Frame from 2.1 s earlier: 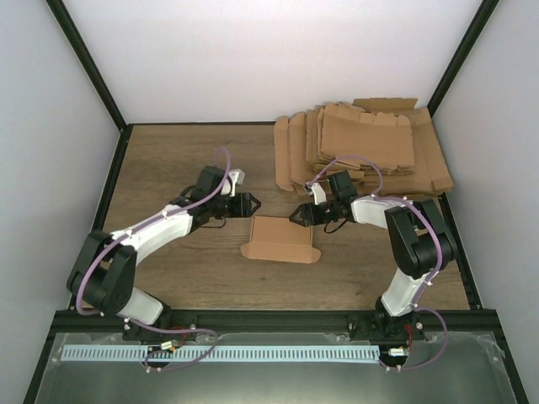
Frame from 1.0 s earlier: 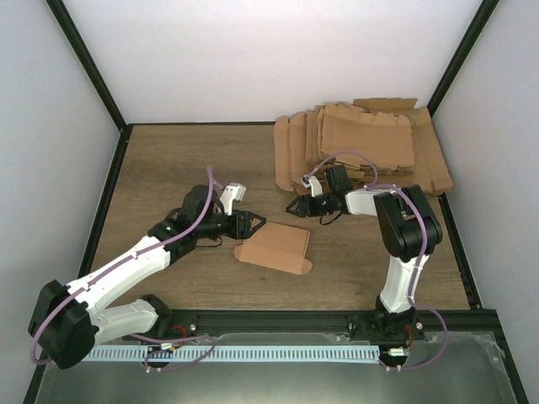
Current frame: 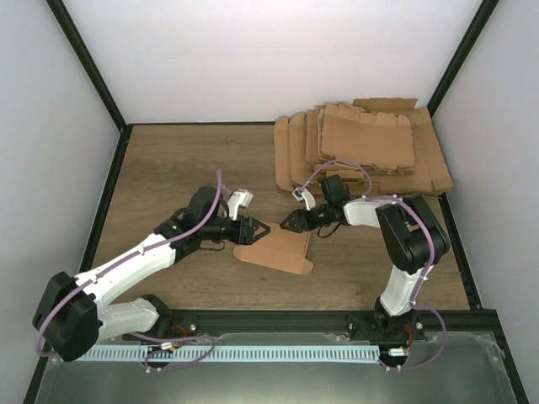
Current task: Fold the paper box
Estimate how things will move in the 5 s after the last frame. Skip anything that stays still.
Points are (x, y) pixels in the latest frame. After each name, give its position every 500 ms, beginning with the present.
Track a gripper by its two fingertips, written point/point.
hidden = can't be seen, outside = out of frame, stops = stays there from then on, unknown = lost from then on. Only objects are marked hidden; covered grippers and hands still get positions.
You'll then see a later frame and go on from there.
brown cardboard box: (275, 247) (277, 243) (276, 245) (273, 254) (273, 253) (274, 242) (280, 228) (280, 228) (280, 228) (280, 228) (276, 225)
robot's left gripper: (260, 227)/(270, 230) (264, 236)/(273, 240) (264, 247)/(269, 249) (263, 248)/(265, 249) (262, 246)/(264, 247) (262, 249)/(262, 249) (256, 263)/(256, 263) (261, 239)/(261, 239) (232, 219)/(233, 219) stops
robot's right gripper: (281, 226)/(289, 224) (286, 219)/(292, 218) (286, 220)/(293, 219) (284, 223)/(293, 221) (280, 236)/(286, 234) (285, 227)/(286, 226) (287, 229)/(289, 229) (292, 219)/(296, 218) (322, 210)/(322, 210) (320, 251)/(320, 251) (303, 249)/(303, 249)

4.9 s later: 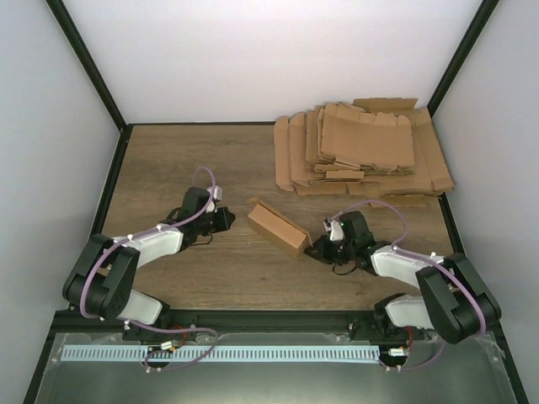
brown cardboard box: (280, 227) (261, 213) (256, 211) (256, 211) (256, 211) (257, 210) (257, 210) (256, 210) (258, 209) (261, 208) (263, 208)
robot's left gripper: (234, 217)/(234, 217) (225, 211)/(227, 211) (213, 210)/(217, 210) (210, 189)/(225, 188) (214, 194)/(229, 194) (218, 200)/(231, 200) (217, 201)/(230, 201) (211, 187)/(228, 186) (220, 187)/(231, 187) (227, 187)/(227, 187) (233, 194)/(233, 194)
robot's right gripper: (305, 251)/(305, 251) (291, 218)/(291, 218) (293, 215)/(293, 215) (298, 212)/(306, 211) (286, 212)/(304, 207) (282, 208)/(296, 205) (282, 208)/(298, 203) (279, 206)/(300, 199) (280, 205)/(295, 199) (280, 207)/(295, 201) (275, 210)/(295, 202)

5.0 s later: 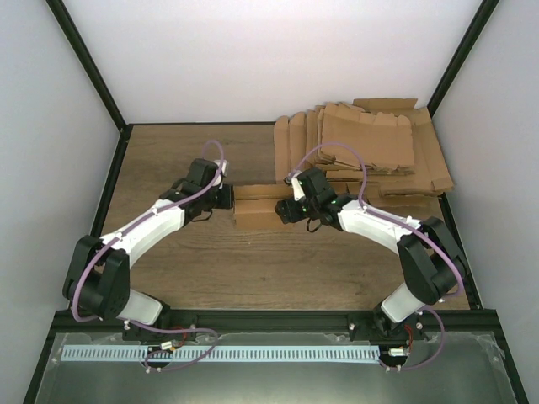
robot's left gripper: (232, 193)/(232, 193) (235, 197)/(235, 197) (235, 197)/(235, 197) (235, 197)/(236, 197) (235, 198)/(236, 198) (236, 198)/(236, 198) (238, 195)/(239, 195) (239, 193)/(240, 193) (239, 193)/(240, 193) (240, 193)/(240, 193) (243, 195)/(244, 195)
robot's right gripper: (275, 210)/(295, 202) (282, 214)/(309, 205) (276, 203)/(301, 187) (263, 217)/(280, 197) (258, 228)/(274, 203) (260, 223)/(275, 202) (253, 228)/(270, 208) (267, 207)/(288, 190) (303, 189)/(317, 183) (303, 204)/(314, 200) (303, 204)/(305, 203)

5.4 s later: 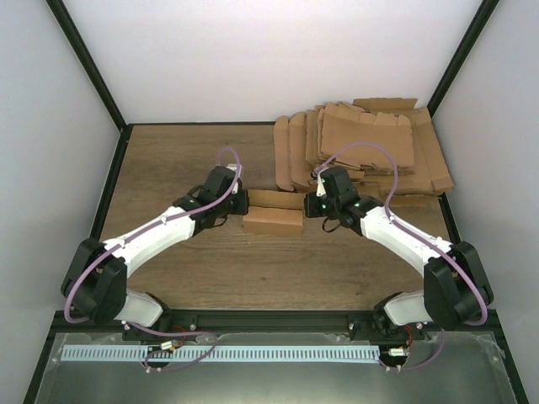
brown cardboard box: (274, 213) (275, 220) (274, 231) (276, 215) (283, 205) (292, 205) (292, 205) (293, 206) (295, 210) stops
robot's left gripper: (246, 196)/(247, 196) (248, 204)/(248, 204) (248, 211)/(248, 211) (247, 204)/(248, 204) (257, 184)/(257, 184) (265, 178)/(266, 178) (252, 179)/(267, 181) (279, 221)/(279, 221) (291, 225)/(291, 226) stops
robot's right gripper: (305, 201)/(305, 201) (304, 203)/(305, 203) (305, 214)/(305, 214) (305, 206)/(306, 206) (316, 189)/(318, 189) (317, 182)/(330, 182) (309, 188)/(334, 186) (293, 154)/(310, 151) (294, 170)/(294, 170) (294, 196)/(294, 196) (291, 201)/(291, 201)

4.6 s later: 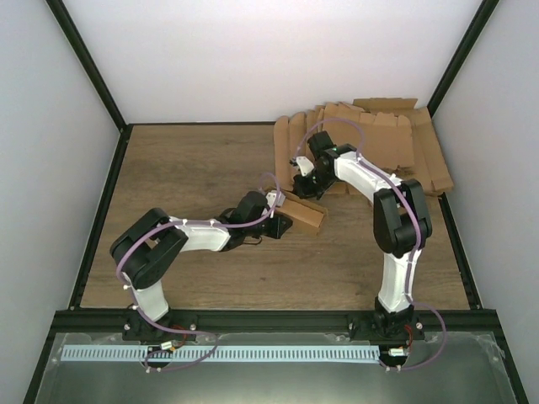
robot's left gripper: (291, 223)/(292, 223) (293, 223)/(293, 223) (285, 215)/(289, 215) (247, 183)/(255, 184) (257, 179)/(268, 185) (260, 183)/(272, 191) (262, 182)/(272, 188) (268, 180)/(272, 183) (275, 188)/(275, 188) stops
robot's right gripper: (293, 197)/(293, 197) (292, 201)/(292, 201) (301, 175)/(305, 175) (320, 178)/(331, 177) (322, 215)/(336, 215) (324, 211)/(334, 212) (325, 211)/(333, 212) (326, 213)/(331, 213) (329, 212)/(329, 212) stops

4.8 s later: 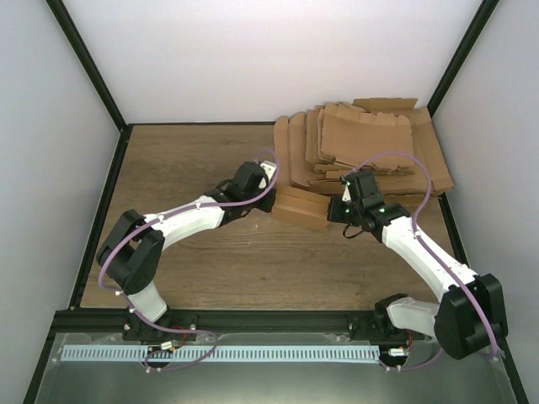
robot's left gripper: (273, 191)/(274, 191) (275, 192)/(275, 192) (276, 191)/(276, 191) (276, 194)/(276, 194) (276, 198)/(276, 198) (276, 199)/(276, 199) (277, 200)/(277, 200) (277, 202)/(280, 203) (268, 195)/(283, 201) (257, 184)/(279, 187) (266, 190)/(282, 186)
robot's right gripper: (329, 208)/(329, 208) (330, 212)/(330, 212) (331, 213)/(331, 213) (330, 213)/(330, 213) (331, 215)/(331, 215) (331, 216)/(331, 216) (331, 219)/(333, 219) (330, 221)/(339, 223) (324, 215)/(347, 216) (330, 210)/(355, 213) (336, 198)/(354, 206)

